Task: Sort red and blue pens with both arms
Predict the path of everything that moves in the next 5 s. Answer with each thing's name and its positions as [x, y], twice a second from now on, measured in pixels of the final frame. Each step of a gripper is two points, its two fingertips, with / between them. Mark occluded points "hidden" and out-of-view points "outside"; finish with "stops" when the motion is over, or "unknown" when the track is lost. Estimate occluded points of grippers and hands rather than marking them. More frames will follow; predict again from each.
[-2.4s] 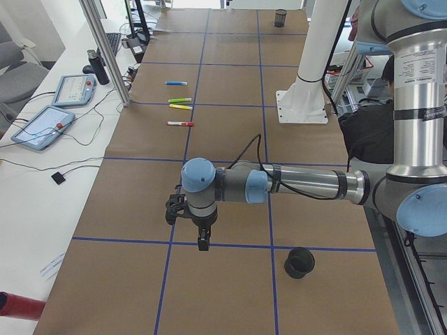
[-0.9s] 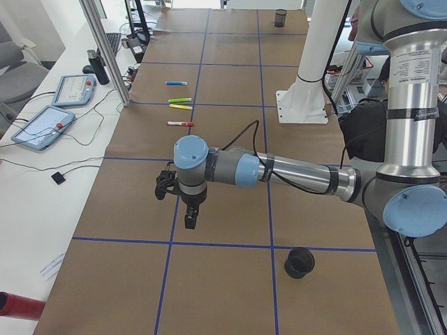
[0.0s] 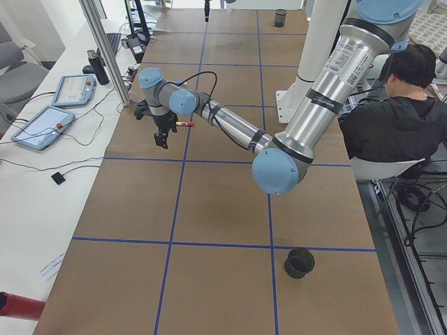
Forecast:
white marker with red cap: [180, 124] [180, 124] [180, 124] [180, 124] [180, 124] [180, 124] [180, 124] [178, 123] [176, 123] [162, 130] [155, 135]
robot's left gripper: [166, 150]/[175, 135] [171, 127]/[176, 113] [176, 125]/[179, 113] [185, 126]/[187, 116] [185, 126]/[187, 118] [185, 127]/[186, 121] [185, 128]/[186, 123] [185, 125]/[185, 123] [179, 126]/[179, 124] [166, 134]/[166, 132] [157, 140]/[157, 138]
robot's right gripper: [209, 23]/[210, 18] [205, 36]/[206, 31] [199, 46]/[201, 41] [196, 49]/[198, 44] [196, 50]/[198, 45] [196, 51]/[199, 46] [196, 51]/[199, 46] [196, 51]/[199, 46] [191, 51]/[194, 46] [185, 59]/[187, 52] [180, 72]/[182, 64]

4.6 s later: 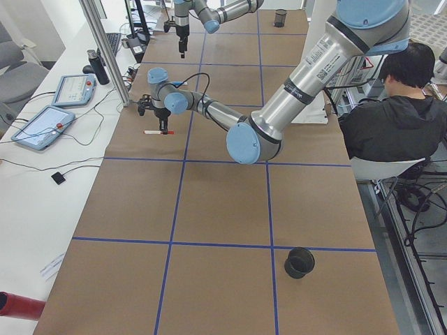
white marker with red cap: [159, 132] [154, 136] [149, 139] [150, 141] [150, 143] [152, 143] [153, 144] [155, 147] [156, 156] [158, 178] [165, 221]
blue marker: [176, 83] [176, 83] [176, 83] [176, 83] [176, 83] [176, 83] [175, 83] [174, 80] [170, 68] [169, 55] [174, 37]
robot's left gripper: [164, 135]/[164, 133] [156, 140]/[156, 138] [156, 141]/[156, 138] [155, 142]/[155, 139] [158, 145]/[158, 142] [161, 146]/[161, 144] [162, 146]/[162, 144] [162, 146]/[162, 144] [163, 151]/[163, 148] [164, 175]/[165, 171] [172, 222]/[173, 218]
robot's right gripper: [183, 61]/[186, 55] [180, 75]/[182, 67] [183, 83]/[185, 75] [184, 85]/[185, 78] [185, 86]/[186, 80] [186, 86]/[186, 81] [186, 85]/[186, 83] [185, 84]/[185, 83] [179, 76]/[179, 74] [180, 58]/[179, 56] [184, 39]/[183, 37]

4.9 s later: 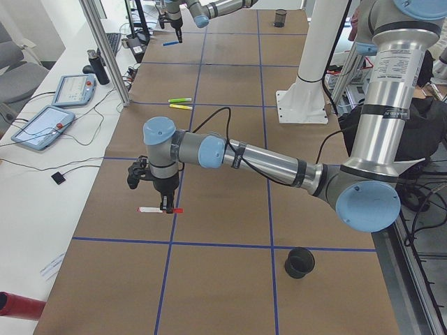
white marker with red cap: [160, 210] [179, 250] [226, 261] [257, 258] [275, 247] [293, 236] [296, 242] [297, 250] [299, 257] stops
blue marker: [172, 43] [179, 23] [188, 10] [195, 3] [201, 2] [207, 1] hidden hidden hidden hidden hidden
robot's left gripper: [169, 212]/[170, 208] [186, 250]/[187, 246] [238, 274]/[237, 269] [270, 249]/[267, 244] [286, 236]/[282, 233] [298, 232]/[294, 230] [302, 231]/[298, 230] [303, 235]/[298, 234] [309, 239]/[294, 237] [308, 241]/[282, 235] [267, 235]/[243, 222]
robot's right gripper: [183, 45]/[182, 43] [188, 24]/[188, 22] [198, 10]/[197, 8] [205, 2]/[204, 0] [211, 1]/outside [217, 2]/[216, 1] outside outside outside outside outside

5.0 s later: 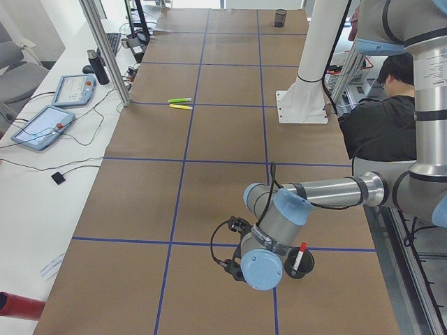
blue marker: hidden hidden hidden [282, 1] [283, 4] [284, 8] [284, 13] [282, 16] stops
robot's left gripper: [267, 235]/[243, 222] [228, 216]/[209, 198] [209, 203]/[192, 183] [205, 199]/[188, 179] [203, 197]/[187, 177] [203, 194]/[186, 174] [202, 194]/[186, 174] [202, 195]/[186, 175] [199, 206]/[186, 184] [187, 225]/[181, 202] [186, 235]/[187, 211]
robot's right gripper: outside outside outside outside [293, 3]/[294, 2] [294, 5]/[295, 4] [292, 5]/[293, 5] [280, 2]/outside outside outside [226, 3]/outside

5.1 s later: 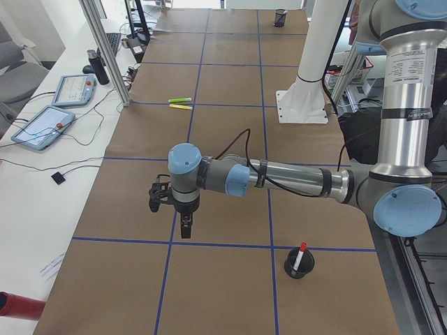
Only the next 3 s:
robot's left gripper: [188, 239]/[191, 215] [201, 241]/[205, 218] [199, 235]/[204, 211] [201, 239]/[205, 215] stops

